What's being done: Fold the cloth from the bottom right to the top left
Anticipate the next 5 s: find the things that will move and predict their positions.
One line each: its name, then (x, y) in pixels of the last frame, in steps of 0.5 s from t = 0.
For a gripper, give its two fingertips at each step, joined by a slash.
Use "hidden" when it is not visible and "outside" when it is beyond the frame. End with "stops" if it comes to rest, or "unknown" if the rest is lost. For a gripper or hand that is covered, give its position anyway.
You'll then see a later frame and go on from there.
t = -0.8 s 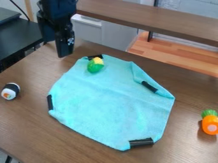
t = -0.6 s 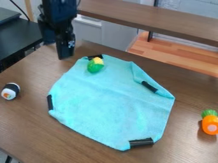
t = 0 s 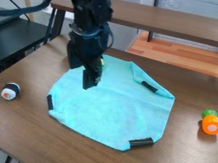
turquoise cloth with black taped corners: (110, 102) (110, 102) (110, 102) (110, 102) (110, 102) (110, 102) (110, 102) (108, 101) (105, 100) (103, 100) (101, 95)
green and yellow toy corn: (95, 65) hidden hidden hidden (95, 65) (95, 65) (95, 65) (96, 66) (97, 68) (97, 70) hidden
black robot gripper: (75, 68)/(89, 88) (95, 82)/(107, 106) (105, 95)/(117, 120) (115, 108)/(126, 134) (126, 121)/(136, 148) (129, 130)/(136, 147) (133, 139)/(136, 147) (129, 136)/(132, 140) (122, 125)/(125, 128) (114, 114)/(117, 117) (108, 94)/(111, 97)

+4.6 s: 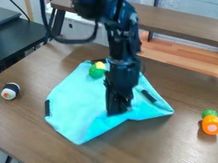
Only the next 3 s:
turquoise cloth with black taped corners: (102, 99) (101, 94) (100, 89) (99, 82) (99, 75) (96, 72) (94, 74)
black robot gripper: (113, 112)/(115, 115) (107, 90)/(109, 92) (101, 67)/(103, 69) (96, 53)/(99, 55) (94, 45)/(96, 47) (91, 40)/(94, 43) (87, 45)/(90, 47)

